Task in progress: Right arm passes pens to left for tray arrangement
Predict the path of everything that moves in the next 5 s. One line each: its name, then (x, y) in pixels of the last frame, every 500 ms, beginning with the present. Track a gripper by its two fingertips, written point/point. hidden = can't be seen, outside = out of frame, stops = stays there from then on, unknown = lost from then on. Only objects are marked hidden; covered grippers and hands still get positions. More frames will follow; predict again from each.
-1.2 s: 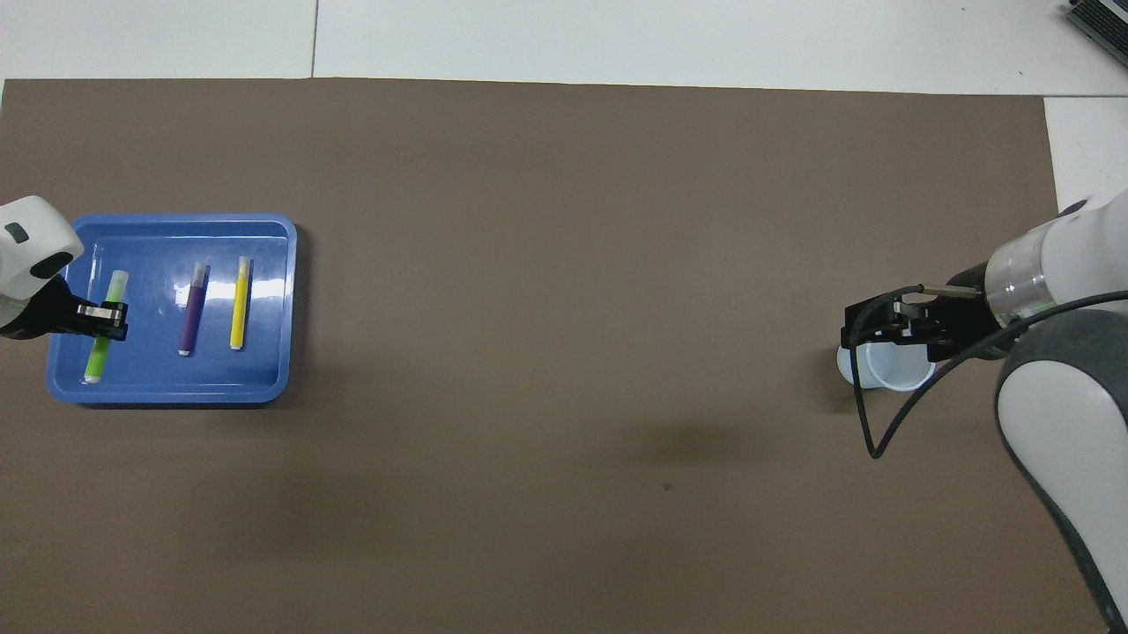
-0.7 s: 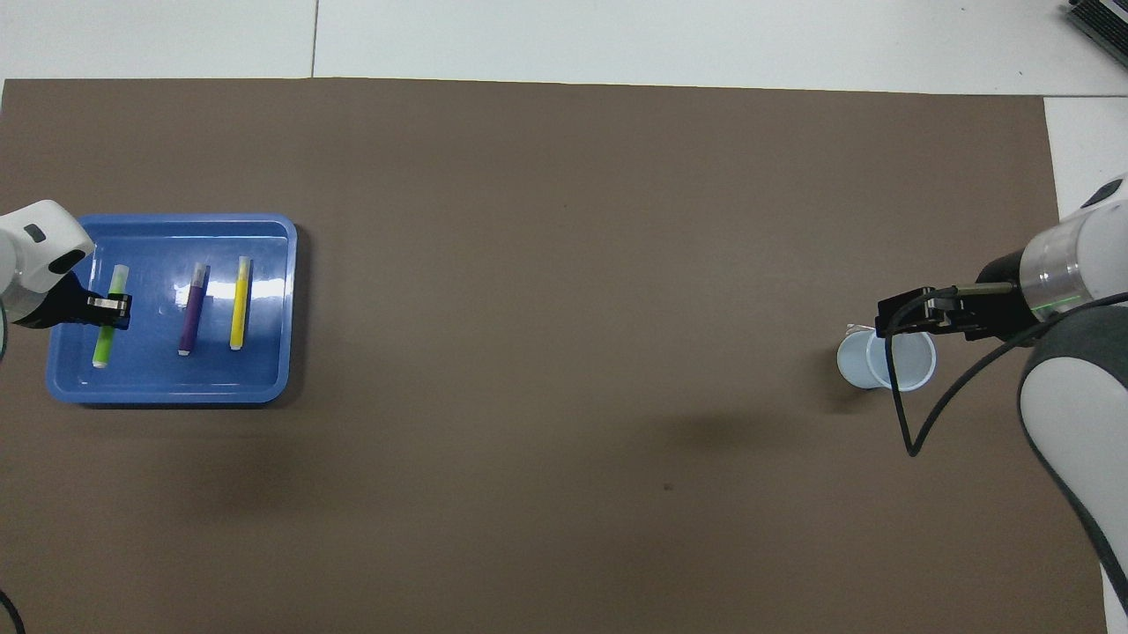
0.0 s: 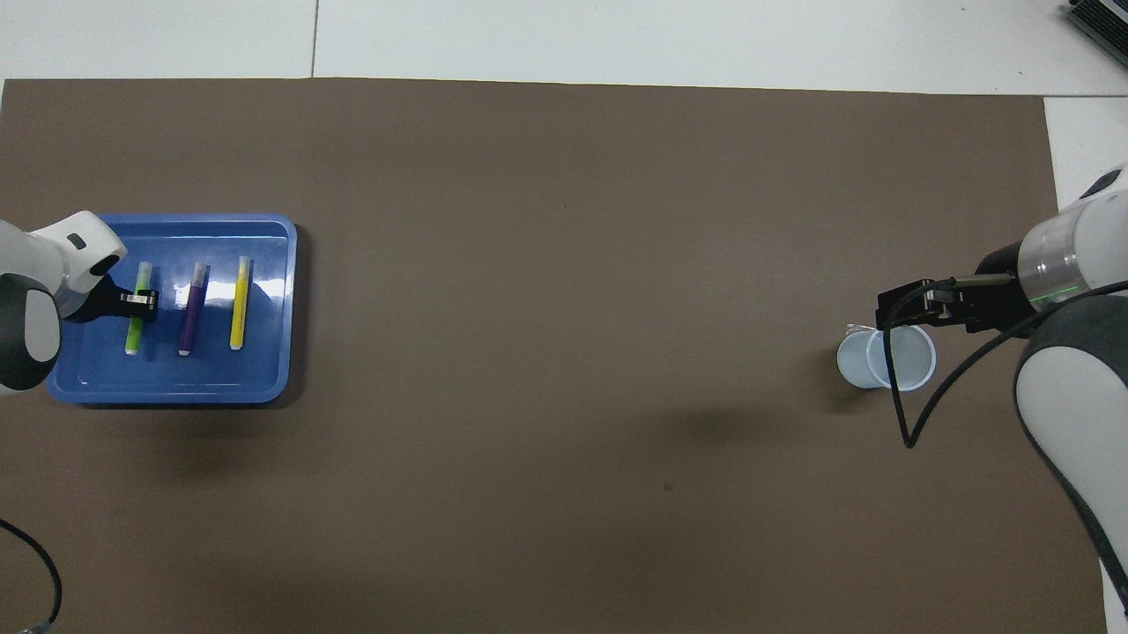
green pen: (138, 308) (141, 308) (124, 308) (101, 308) (88, 308) stops
robot's left gripper: (145, 310)/(132, 310) (153, 310)/(128, 309) (171, 309)/(106, 307) (156, 297)/(89, 295) (142, 281)/(71, 278) (124, 258)/(39, 252) (113, 269)/(18, 267) (155, 285)/(58, 279) (145, 299)/(48, 296) (124, 296)/(26, 295) (126, 292)/(26, 290)
robot's right gripper: (966, 322)/(883, 320) (972, 319)/(888, 317) (1009, 319)/(926, 311) (1019, 319)/(934, 312) (1010, 313)/(923, 314) (1064, 321)/(971, 319) stops

